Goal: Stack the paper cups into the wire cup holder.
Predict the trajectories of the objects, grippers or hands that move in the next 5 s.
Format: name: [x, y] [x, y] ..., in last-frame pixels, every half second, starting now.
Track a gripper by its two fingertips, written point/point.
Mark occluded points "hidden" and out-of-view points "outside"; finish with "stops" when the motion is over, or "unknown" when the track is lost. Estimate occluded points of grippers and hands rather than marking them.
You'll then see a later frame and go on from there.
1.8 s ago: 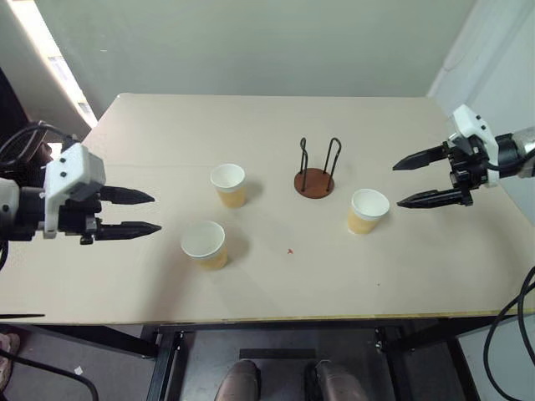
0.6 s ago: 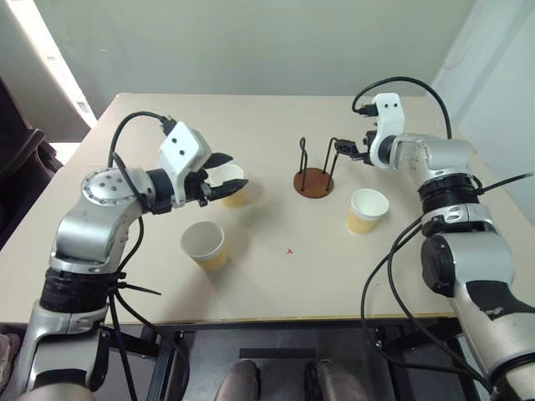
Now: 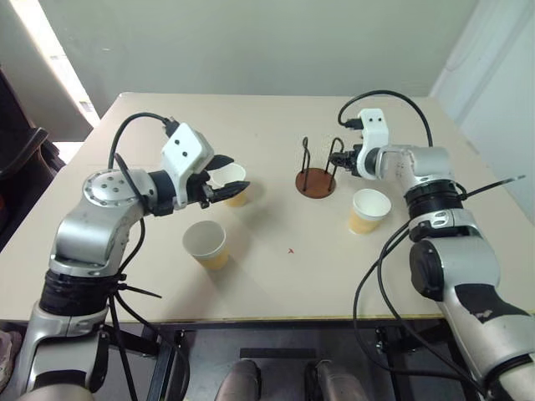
wire cup holder with wooden base: [318, 171] [307, 175] [299, 207] [291, 238] [289, 245] stops
yellow paper cup: [366, 211] [366, 211] [366, 211] [366, 211] [366, 211] [366, 211] [364, 210] [330, 206] [300, 212] [291, 241] [292, 241]
left gripper: [235, 160]/[251, 182] [233, 166]/[247, 190] [239, 190]/[247, 216] [244, 213]/[247, 243] [243, 199]/[248, 227] [247, 189]/[252, 217] [230, 190]/[236, 218] [224, 196]/[231, 225] [220, 202]/[226, 231] [205, 207]/[210, 235] [196, 219]/[198, 245]
right gripper: [330, 156]/[329, 160] [324, 154]/[323, 156] [310, 179]/[309, 190] [296, 204]/[295, 223] [340, 194]/[343, 228] [357, 201]/[360, 234] [363, 214]/[361, 223] [337, 208]/[332, 222] [312, 203]/[310, 226] [284, 188]/[296, 230] [267, 173]/[269, 218]

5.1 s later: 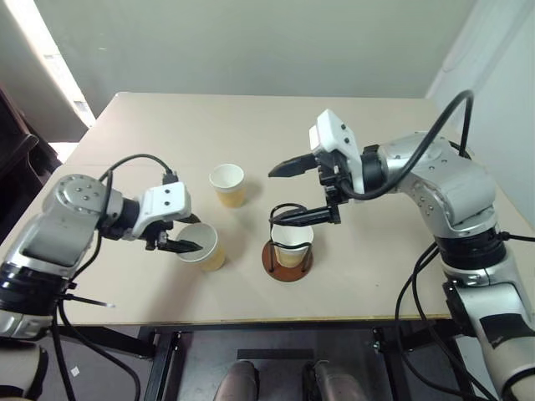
wire cup holder with wooden base: [289, 245] [289, 245] [293, 245] [298, 245] stops
yellow paper cup: [292, 241] [292, 241] [297, 240] [302, 242] [309, 244] [310, 244] [309, 244] [309, 244] [309, 244] [309, 244] [305, 246]
yellow paper cup: [201, 246] [198, 246] [234, 186] [275, 201] [292, 214] [297, 219] [308, 233] [310, 236] [310, 236] [310, 236] [306, 239]
yellow paper cup: [229, 185] [229, 185] hidden [241, 184] [245, 184] [246, 184] [246, 184] [246, 184] [249, 177] [264, 143] [293, 109]
left gripper: [201, 222]/[203, 248] [203, 226]/[206, 231] [233, 159]/[234, 166] [285, 178]/[283, 184] [307, 194]/[304, 199] [313, 201]/[310, 205] [322, 195]/[307, 216] [282, 183]/[272, 207] [251, 172]/[247, 193] [262, 145]/[261, 159] [282, 117]/[286, 129]
right gripper: [267, 175]/[269, 221] [273, 173]/[271, 218] [348, 178]/[354, 222] [364, 179]/[363, 222] [370, 181]/[365, 223] [364, 182]/[366, 232] [361, 184]/[364, 238] [340, 169]/[334, 214] [327, 158]/[315, 196] [343, 161]/[333, 201] [364, 169]/[357, 212]

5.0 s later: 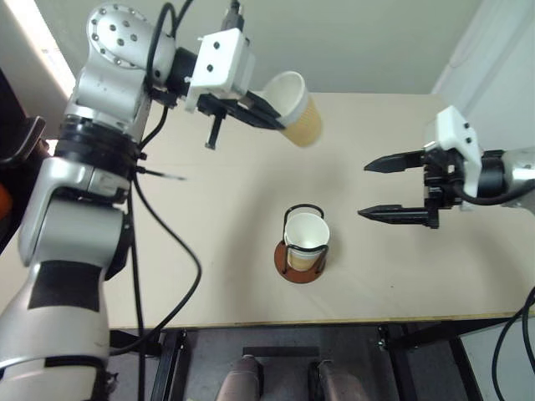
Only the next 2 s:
wire cup holder with wooden base: [302, 247] [300, 247] [299, 247] [294, 247] [290, 246]
yellow paper cup: [305, 246] [304, 245] [302, 245] [296, 245] [292, 244]
yellow paper cup: [306, 239] [304, 239] [303, 238] [297, 238] [293, 237]
yellow paper cup: [293, 109] [296, 157] [300, 204] [297, 232] [293, 231]
left gripper: [282, 117]/[286, 129] [290, 147]/[281, 168] [298, 176]/[276, 207] [269, 181]/[251, 219] [172, 212]/[171, 251]
right gripper: [364, 169]/[357, 212] [369, 165]/[363, 210] [375, 160]/[370, 207] [370, 165]/[367, 210] [379, 178]/[381, 216]

